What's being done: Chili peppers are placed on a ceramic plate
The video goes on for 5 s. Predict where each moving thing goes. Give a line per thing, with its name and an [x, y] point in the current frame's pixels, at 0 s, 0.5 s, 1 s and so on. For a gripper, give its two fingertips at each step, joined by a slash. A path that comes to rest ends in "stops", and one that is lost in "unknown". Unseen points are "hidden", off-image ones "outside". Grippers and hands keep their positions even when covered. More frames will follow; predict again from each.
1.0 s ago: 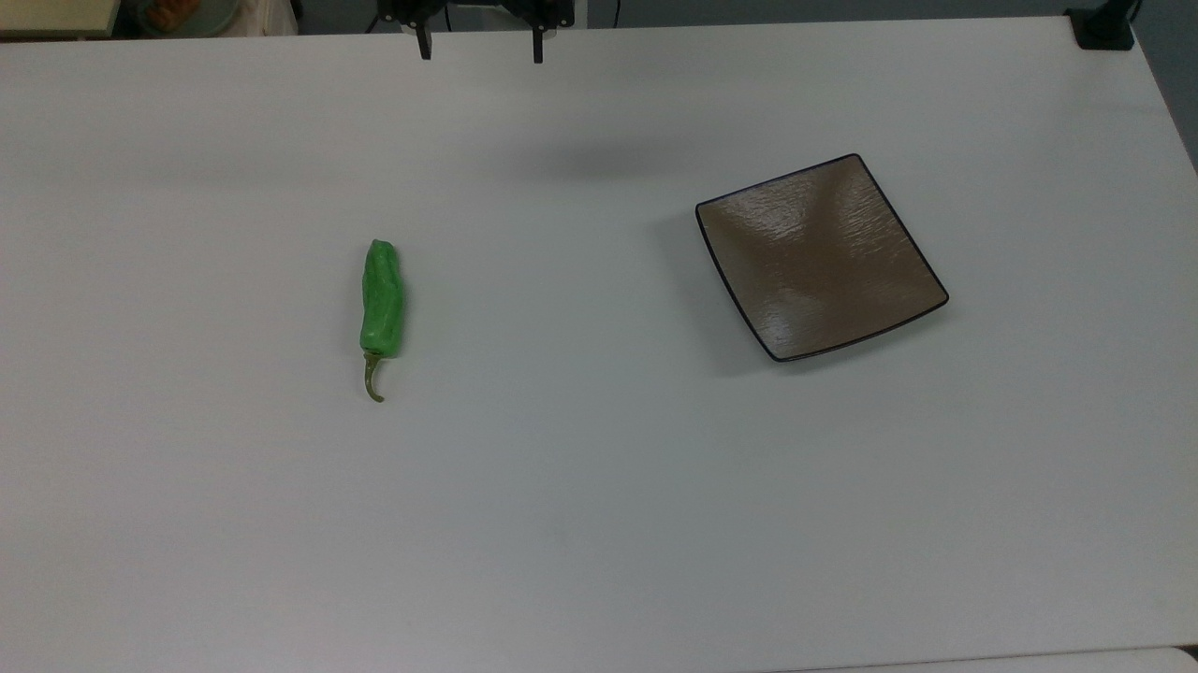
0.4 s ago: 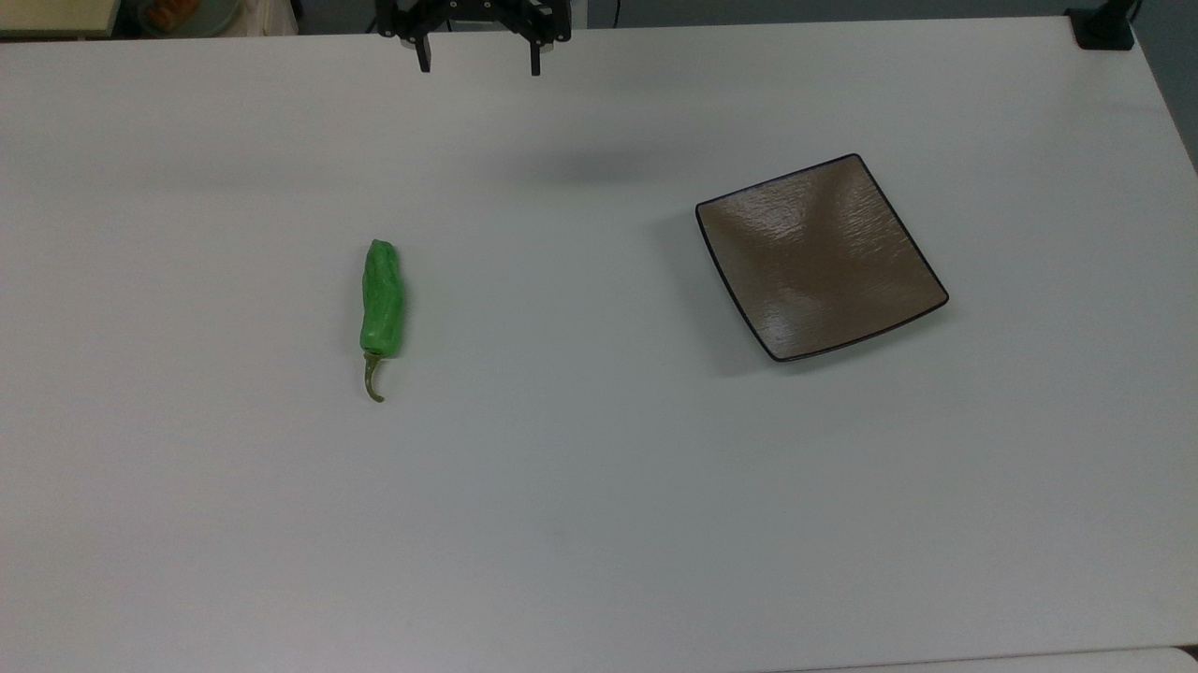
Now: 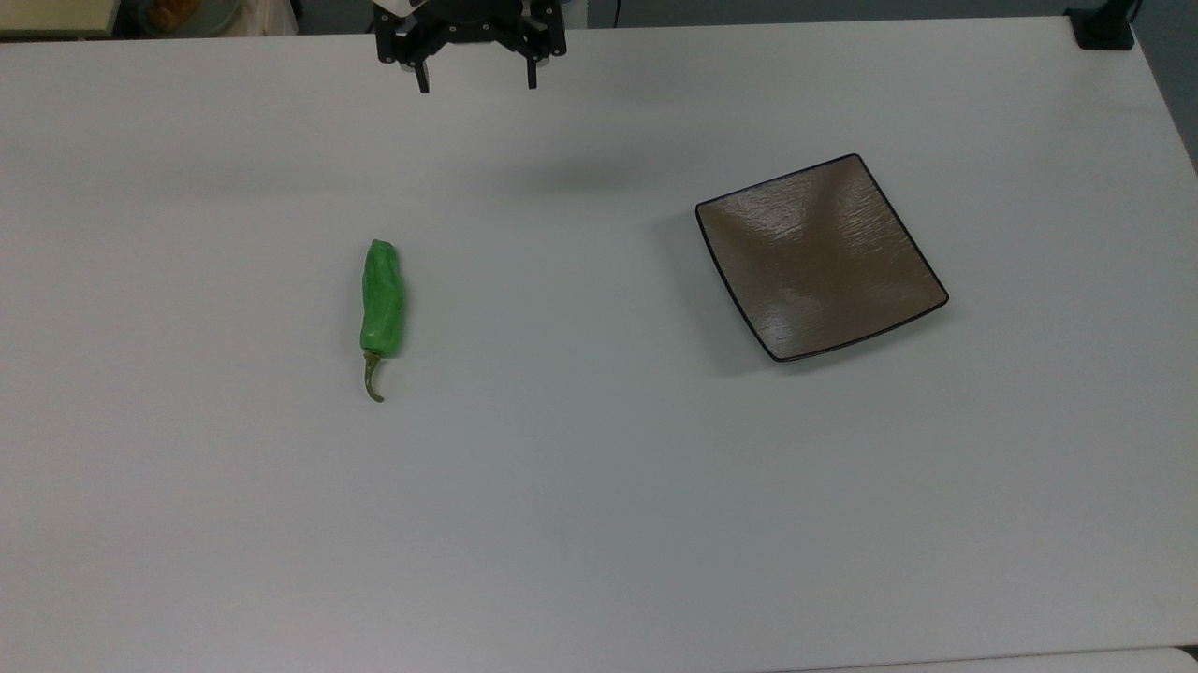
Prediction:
green chili pepper: [382, 310] [382, 310] [382, 310] [382, 310] [382, 310] [382, 310] [374, 310] [369, 304] [388, 272] [506, 267] [647, 250]
gripper: [430, 86]/[527, 82] [416, 141]/[513, 139] [355, 195]/[449, 200] [346, 258]/[434, 264] [335, 288]/[419, 295] [338, 308]/[415, 315] [356, 315]/[389, 318] [354, 312]/[388, 316] [372, 274]/[408, 277] [496, 274]/[533, 273] [635, 254]/[673, 250]

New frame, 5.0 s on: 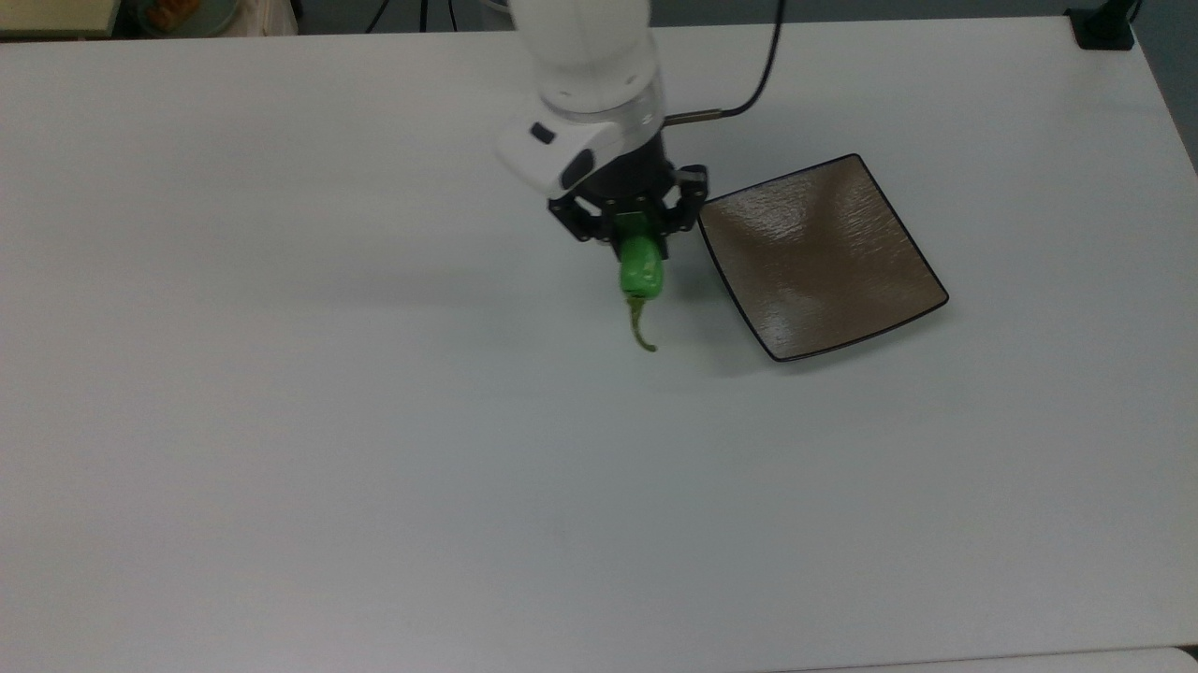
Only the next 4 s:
green chili pepper: [638, 250] [742, 240] [794, 258] [823, 275] stops
gripper: [625, 256]/[663, 252] [726, 245]/[764, 240] [781, 270]/[817, 265] [770, 278]/[842, 269] [752, 272]/[838, 265] [581, 228]/[667, 228] [469, 154]/[564, 161] [419, 77]/[518, 87] [421, 73]/[519, 82]

